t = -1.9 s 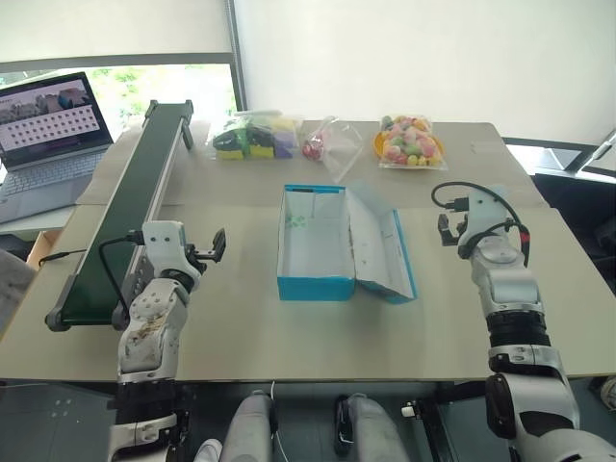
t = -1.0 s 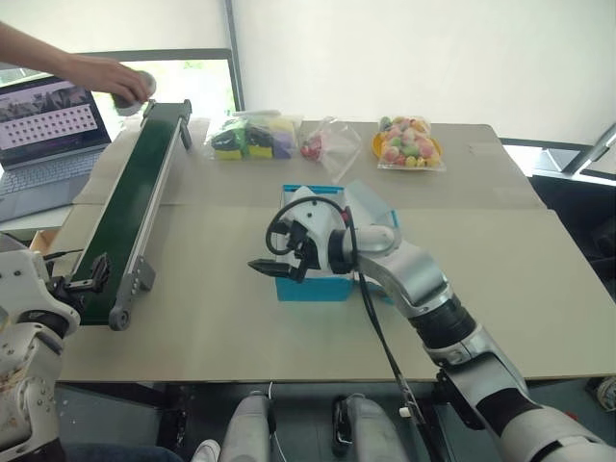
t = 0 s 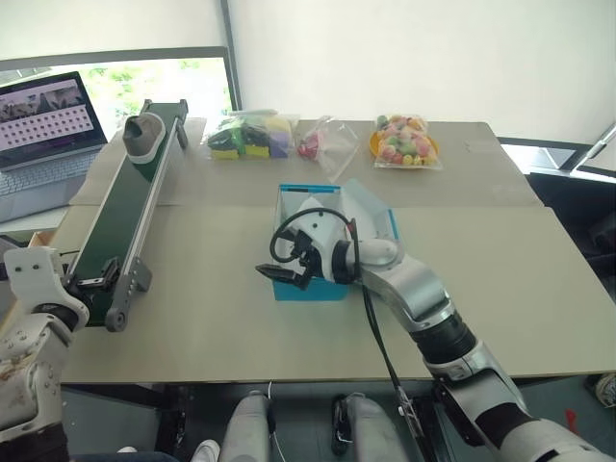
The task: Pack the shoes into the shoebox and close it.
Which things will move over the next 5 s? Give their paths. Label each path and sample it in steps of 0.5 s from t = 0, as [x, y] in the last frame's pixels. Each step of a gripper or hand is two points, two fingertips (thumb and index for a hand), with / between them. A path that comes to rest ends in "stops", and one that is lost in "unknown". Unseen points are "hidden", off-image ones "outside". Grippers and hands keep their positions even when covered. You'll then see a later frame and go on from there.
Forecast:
grey shoe with white sole: [144, 138] [131, 165] [115, 196] [98, 236] [156, 215] [214, 194] [246, 188] [256, 188] [261, 184] [298, 224] [312, 254]
left gripper: [69, 260]/[116, 257] [61, 265]/[111, 261] [60, 269]/[110, 267] [67, 269]/[108, 269] [131, 243]/[167, 245] [195, 217]/[226, 221] [229, 215]/[263, 221] [239, 216]/[277, 227] [239, 229]/[284, 245] [253, 239]/[290, 263] [262, 244]/[294, 272]
right gripper: [256, 268]/[277, 232] [256, 266]/[278, 232] [256, 267]/[278, 232] [258, 263]/[282, 230] [262, 228]/[281, 213] [266, 194]/[280, 197] [267, 182]/[280, 190] [268, 181]/[278, 189] [268, 174]/[275, 182] [299, 213]/[304, 220] [311, 243]/[315, 241]

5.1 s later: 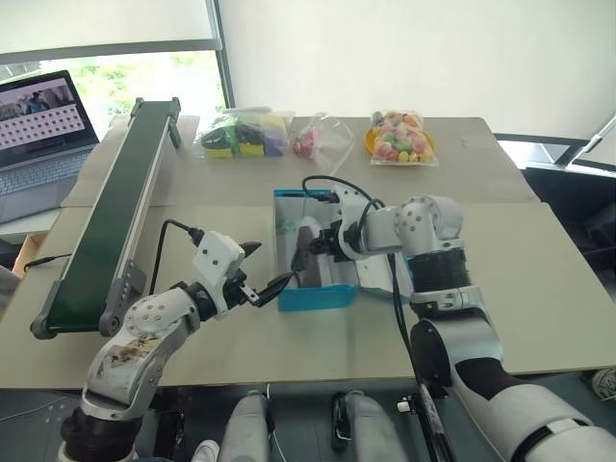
grey shoe with white sole: hidden hidden hidden [8, 133] [138, 109] [139, 128] [130, 153] [116, 185] [102, 219] [105, 227] [132, 212]
left gripper: [262, 244]/[295, 271] [157, 224]/[201, 231] [70, 238]/[121, 232] [65, 251]/[116, 244] [73, 254]/[123, 247] [73, 254]/[123, 247] [61, 261]/[109, 255] [53, 263]/[101, 257] [60, 262]/[106, 255] [80, 258]/[118, 252] [102, 240]/[127, 234]
right gripper: [309, 245]/[313, 241] [289, 198]/[310, 189] [263, 243]/[287, 213] [262, 274]/[284, 239] [258, 274]/[280, 241] [257, 273]/[280, 240] [258, 272]/[281, 238] [258, 269]/[282, 236] [258, 264]/[283, 233] [258, 254]/[283, 224] [257, 246]/[284, 215]
human hand: outside outside outside [5, 146]/[22, 130] [132, 109]/[145, 98] outside outside outside outside outside outside

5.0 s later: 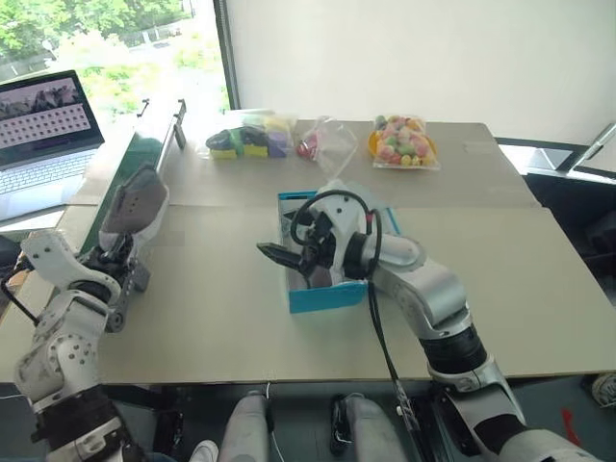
grey shoe with white sole: [319, 259] [319, 259] [326, 254] [338, 255] stops
grey shoe with white sole: [134, 211] [209, 218] [242, 230] [237, 260] [233, 263] [229, 242] [232, 242] [230, 242] [229, 240] [226, 236] [224, 232]
blue shoebox with hinged lid: [345, 249] [345, 249] [353, 247] [359, 249] [361, 250] [362, 250] [362, 250] [360, 249] stops
left gripper: [103, 239]/[128, 233] [173, 219]/[192, 214] [206, 209]/[225, 202] [208, 209]/[224, 201] [207, 218]/[229, 223] [206, 229]/[238, 256] [224, 229]/[241, 245] [223, 231]/[238, 241] [219, 231]/[233, 239] [215, 230]/[227, 236] [212, 230]/[220, 234]
right gripper: [257, 245]/[284, 215] [260, 221]/[276, 217] [253, 214]/[263, 218] [237, 211]/[247, 215] [238, 213]/[249, 214] [244, 218]/[255, 216] [249, 214]/[260, 212] [255, 208]/[265, 205] [259, 212]/[274, 208] [264, 221]/[286, 215] [269, 230]/[298, 222]

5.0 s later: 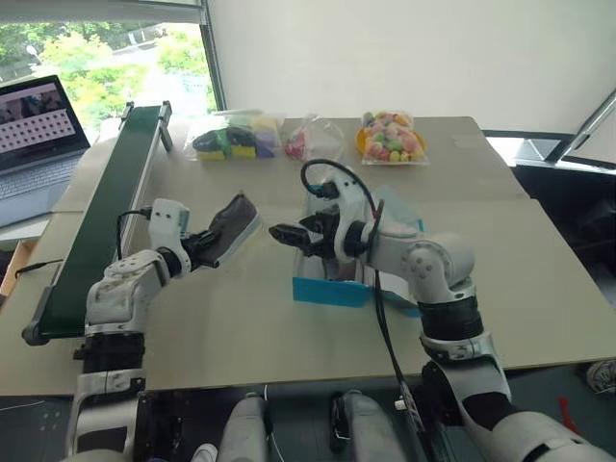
grey shoe with white sole: [340, 255] [340, 257] [341, 259] [342, 261] [342, 263] [339, 263] [339, 263] [341, 262] [344, 261] [348, 258] [353, 257]
grey shoe with white sole: [224, 232] [237, 217] [257, 210] [277, 202] [275, 197] [275, 197] [302, 191] [307, 215] [313, 239] [319, 250] [323, 249]
left gripper: [212, 230]/[220, 234] [219, 219]/[230, 222] [238, 213]/[249, 216] [257, 208]/[269, 210] [253, 205]/[267, 206] [248, 208]/[269, 208] [254, 220]/[276, 223] [252, 233]/[274, 240] [250, 246]/[273, 257] [251, 256]/[273, 269] [250, 254]/[272, 269]
right gripper: [269, 230]/[298, 222] [268, 218]/[295, 218] [268, 202]/[291, 209] [268, 185]/[288, 201] [276, 198]/[287, 204] [277, 198]/[287, 204] [305, 193]/[316, 199] [307, 213]/[316, 216] [308, 233]/[316, 233] [314, 238]/[321, 233] [338, 214]/[345, 211]

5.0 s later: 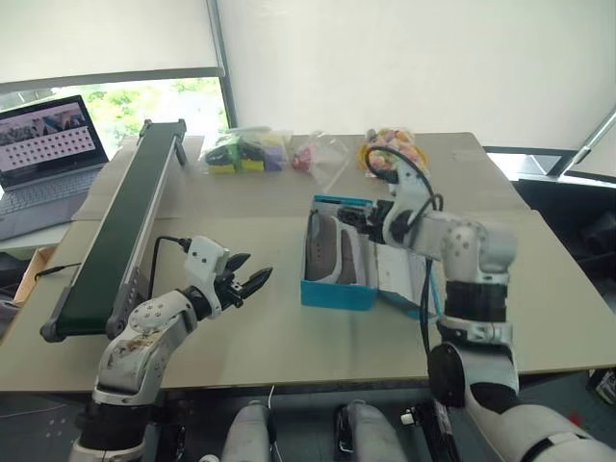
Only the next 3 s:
grey shoe with white sole: [353, 257] [354, 256] [357, 256] [366, 248] [362, 246] hidden hidden
grey shoe with white sole: [323, 249] [327, 249] [329, 249] [337, 245] [333, 245] hidden hidden
blue shoebox with hinged lid: [365, 254] [368, 253] [369, 253] [379, 242] [387, 228] [350, 234] [347, 241]
left gripper: [250, 254]/[272, 269] [253, 250]/[274, 265] [260, 245]/[280, 261] [264, 241]/[283, 258] [265, 239]/[284, 256] [265, 240]/[283, 257] [261, 244]/[281, 260]
right gripper: [338, 214]/[345, 211] [372, 285]/[378, 289] [400, 313]/[404, 306] [431, 285]/[441, 278] [456, 246]/[467, 240] [372, 176]/[381, 174] [322, 219]/[325, 213]

